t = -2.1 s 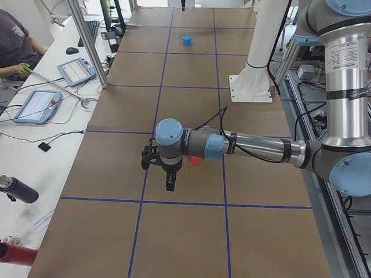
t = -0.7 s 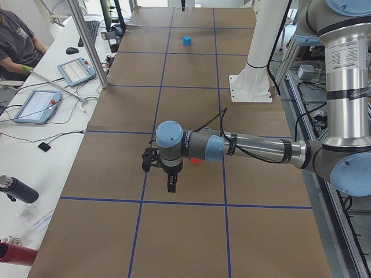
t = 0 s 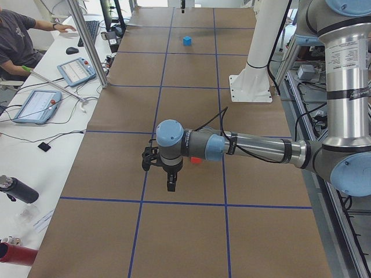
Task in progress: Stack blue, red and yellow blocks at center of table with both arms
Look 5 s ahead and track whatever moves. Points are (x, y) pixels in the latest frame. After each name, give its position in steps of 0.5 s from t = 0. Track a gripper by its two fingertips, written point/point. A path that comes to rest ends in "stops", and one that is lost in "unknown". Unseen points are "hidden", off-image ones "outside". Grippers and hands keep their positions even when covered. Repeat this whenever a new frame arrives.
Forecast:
blue block: (187, 41) (187, 41) (187, 41) (187, 41) (187, 41) (187, 41) (187, 41) (186, 42) (178, 48) (179, 63) (180, 77)
robot's right gripper: (184, 16)/(183, 12) (187, 25)/(184, 21) (191, 34)/(186, 30) (193, 39)/(187, 35) (192, 43)/(187, 39) (192, 43)/(187, 40) (192, 43)/(187, 40) (189, 44)/(185, 41) (181, 50)/(179, 47) (180, 72)/(180, 68) (181, 82)/(182, 78)

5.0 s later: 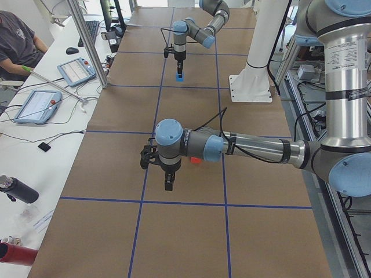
blue block: (180, 76) (179, 79) (179, 82) stops
robot's left gripper: (170, 187)/(173, 168) (170, 187)/(173, 167) (170, 187)/(173, 167) (170, 187)/(173, 167) (170, 187)/(173, 167) (170, 187)/(173, 167) (170, 186)/(173, 167) (170, 181)/(172, 162) (178, 162)/(179, 145) (194, 157)/(195, 143) (198, 156)/(199, 143)
robot's right gripper: (182, 82)/(182, 78) (181, 84)/(182, 80) (180, 85)/(181, 81) (179, 86)/(180, 82) (179, 86)/(180, 82) (179, 86)/(180, 82) (179, 87)/(179, 82) (179, 86)/(179, 78) (181, 73)/(181, 67) (182, 70)/(183, 63) (182, 69)/(183, 63)

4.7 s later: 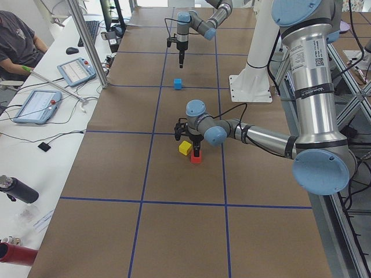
red block: (196, 156) (196, 156) (196, 156) (196, 156) (196, 156) (196, 154) (196, 148) (189, 122) (182, 96) (177, 80) (176, 79)
robot's left gripper: (197, 157)/(198, 143) (198, 157)/(199, 143) (197, 160)/(199, 146) (197, 162)/(199, 148) (197, 162)/(198, 150) (197, 160)/(198, 152) (199, 152)/(200, 144) (198, 132)/(198, 124) (185, 96)/(186, 90) (176, 81)/(177, 75) (176, 81)/(177, 76)
robot's right gripper: (182, 70)/(183, 63) (182, 69)/(183, 63) (183, 69)/(184, 62) (183, 69)/(184, 62) (183, 69)/(184, 62) (183, 69)/(183, 62) (183, 67)/(183, 61) (183, 61)/(184, 55) (183, 46)/(183, 40) (182, 35)/(182, 29) (182, 33)/(182, 27)

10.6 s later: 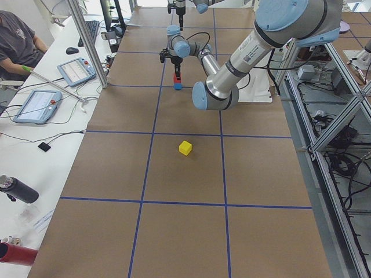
yellow block: (185, 148) (185, 148) (185, 148) (185, 148) (185, 148) (185, 148) (185, 148) (185, 148) (185, 145) (184, 130) (180, 103)
robot's left gripper: (179, 81)/(179, 76) (179, 81)/(179, 76) (179, 81)/(179, 73) (179, 84)/(180, 75) (180, 115)/(185, 104) (177, 143)/(187, 133) (177, 151)/(187, 141) (179, 153)/(188, 142) (179, 153)/(188, 143) (183, 144)/(188, 138) (177, 106)/(180, 99)

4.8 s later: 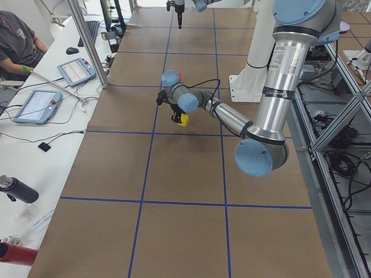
yellow block: (183, 120) (178, 90) (178, 80) (177, 70) stops
robot's left gripper: (180, 122)/(184, 115) (176, 86)/(177, 80) (177, 73)/(177, 68) stops

